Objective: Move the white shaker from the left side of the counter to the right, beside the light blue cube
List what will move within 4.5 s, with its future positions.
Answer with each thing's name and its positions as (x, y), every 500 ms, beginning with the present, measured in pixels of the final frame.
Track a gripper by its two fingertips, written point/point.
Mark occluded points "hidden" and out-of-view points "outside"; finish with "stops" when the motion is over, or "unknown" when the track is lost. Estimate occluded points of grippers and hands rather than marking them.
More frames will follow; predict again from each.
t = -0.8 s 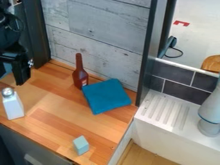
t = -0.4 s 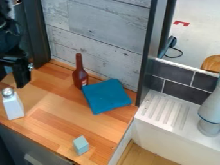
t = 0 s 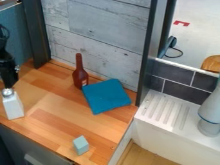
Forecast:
white shaker with silver cap: (13, 105) (13, 105) (13, 105) (13, 105) (14, 105) (33, 104) (63, 104) (89, 105) (94, 112) (100, 120)
black robot gripper: (9, 87)/(0, 81) (7, 94)/(0, 89) (13, 98)/(0, 94) (16, 101)/(0, 98) (17, 102)/(2, 99) (35, 102)/(22, 98) (66, 102)/(53, 97) (92, 105)/(78, 98) (98, 116)/(81, 107) (103, 127)/(84, 117)

